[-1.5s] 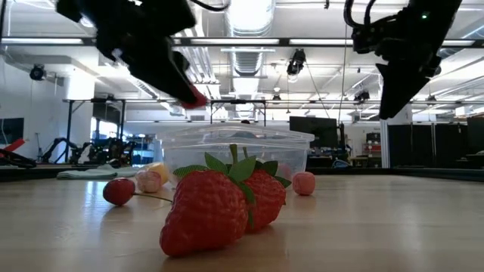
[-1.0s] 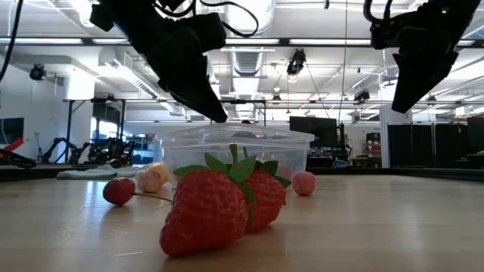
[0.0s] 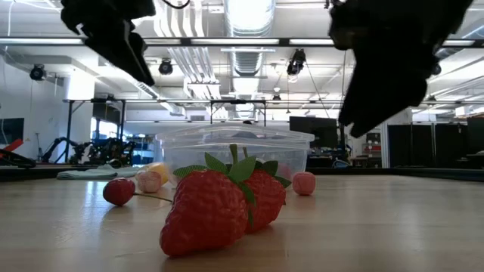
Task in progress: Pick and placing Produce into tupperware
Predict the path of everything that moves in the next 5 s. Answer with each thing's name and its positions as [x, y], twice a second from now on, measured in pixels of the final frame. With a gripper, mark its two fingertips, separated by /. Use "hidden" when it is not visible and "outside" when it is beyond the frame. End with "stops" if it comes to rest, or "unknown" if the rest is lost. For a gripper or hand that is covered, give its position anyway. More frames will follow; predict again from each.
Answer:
small pink fruit: [304, 183] [304, 183] [304, 183] [304, 183] [304, 183] [304, 183] [304, 183] [304, 183] [304, 183] [306, 183] [291, 130]
robot's left gripper: [152, 85]/[145, 81] [134, 96]/[123, 94] [138, 93]/[128, 95] [139, 93]/[128, 96] [139, 93]/[128, 96] [141, 99]/[130, 104] [146, 100]/[135, 105] stops
robot's right gripper: [339, 127]/[350, 138] [316, 141]/[339, 145] [328, 144]/[351, 148] [314, 142]/[327, 143] [300, 171]/[317, 165] [296, 178]/[315, 174] [296, 182]/[315, 177] [294, 189]/[313, 184] [294, 194]/[310, 189] [299, 193]/[309, 190] [295, 166]/[303, 166]

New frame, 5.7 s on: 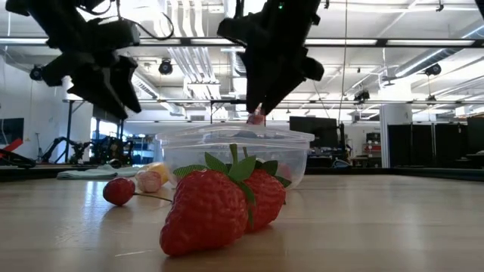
yellow toy banana: [154, 174] [154, 174] [154, 174] [154, 174] [154, 174] [154, 174] [159, 158] [170, 119] [181, 81] [201, 85] [219, 107]
robot's left gripper: [138, 112]/[126, 118] [133, 119]/[119, 125] [145, 132]/[116, 141] [157, 150]/[130, 162] [167, 157]/[141, 164] [160, 173]/[131, 179] [158, 175]/[144, 178] [155, 169]/[141, 172] [160, 110]/[148, 111] [209, 98]/[200, 95] [215, 126]/[211, 119]
robot's right gripper: [251, 112]/[263, 114] [232, 93]/[255, 101] [264, 77]/[283, 79] [307, 57]/[329, 64] [336, 71]/[360, 77] [337, 73]/[360, 78] [335, 72]/[358, 78] [336, 73]/[358, 78] [338, 74]/[359, 78] [339, 72]/[360, 77] [337, 61]/[358, 68]

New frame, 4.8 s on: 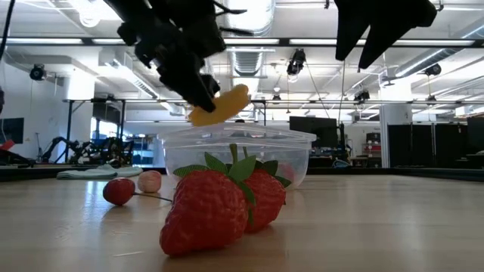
robot's left gripper: [218, 119]/[212, 113] [209, 117]/[205, 102] [187, 72]/[192, 58] [168, 68]/[175, 58] [163, 71]/[168, 73] [163, 75]/[168, 79] stops
robot's right gripper: [340, 61]/[360, 68] [329, 75]/[349, 79] [319, 95]/[336, 95] [274, 121]/[292, 131] [256, 123]/[278, 136] [250, 138]/[277, 152] [244, 153]/[272, 163] [246, 142]/[273, 153] [248, 158]/[274, 166] [245, 165]/[270, 171] [253, 168]/[277, 172]

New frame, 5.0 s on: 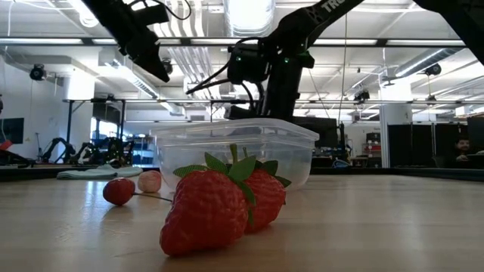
round yellow fruit: hidden hidden hidden [244, 105] [255, 152] [259, 158] [264, 163] [266, 166] stops
robot's left gripper: [162, 76]/[167, 80] [160, 81]/[164, 86] [159, 82]/[163, 88] [158, 80]/[163, 85] [159, 82]/[164, 82] [160, 83]/[164, 74] [158, 66]/[154, 45] [137, 63]/[119, 36] [124, 85]/[109, 63] [122, 97]/[109, 88] [124, 97]/[112, 89]
robot's right gripper: [252, 167]/[277, 172] [259, 176]/[279, 178] [250, 154]/[270, 158] [230, 90]/[247, 105] [245, 105]/[266, 118] [300, 64]/[312, 79] [400, 22]/[398, 56] [413, 85]/[377, 96] [279, 74]/[285, 103] [277, 78]/[336, 139] [227, 87]/[335, 146]

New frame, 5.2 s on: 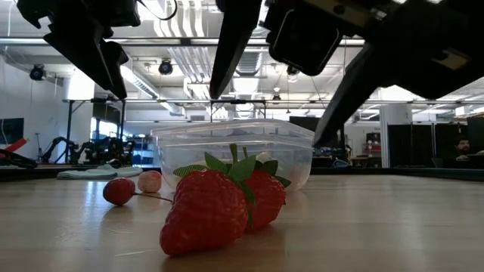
red strawberry: [256, 196] [256, 196] [254, 196] [255, 197] [261, 197] [260, 196] [260, 194] [259, 193] [254, 192] [251, 155] [245, 77]
robot's left gripper: [124, 96]/[112, 89] [127, 96]/[113, 90] [129, 95]/[116, 90] [131, 94]/[118, 90] [132, 93]/[119, 90] stops
robot's right gripper: [215, 101]/[309, 147] [214, 154]/[302, 191] [212, 165]/[286, 195] [212, 164]/[287, 195] [217, 190]/[296, 219] [229, 189]/[315, 219] [230, 190]/[304, 217] [227, 189]/[285, 211] [225, 188]/[280, 210] [228, 189]/[274, 207] [213, 81]/[250, 98]

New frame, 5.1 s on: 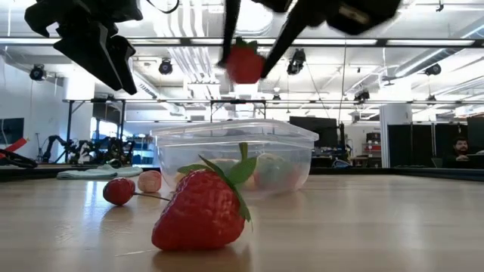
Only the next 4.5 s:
red strawberry: [244, 62] [257, 108] [258, 162] [260, 177] stops
robot's left gripper: [134, 92]/[121, 89] [133, 93]/[119, 90] [128, 97]/[109, 98] [133, 101]/[113, 103] [130, 106]/[111, 108] [141, 126]/[113, 121] [150, 160]/[125, 159] [157, 173]/[139, 178] [155, 176]/[145, 180] [154, 177]/[146, 179]
robot's right gripper: [227, 65]/[259, 78] [242, 81]/[265, 86] [205, 57]/[248, 74] outside/[283, 16] outside/[309, 43] outside/[352, 51] outside/[439, 65] [399, 16]/[434, 74] [387, 27]/[424, 79] [375, 32]/[415, 80]

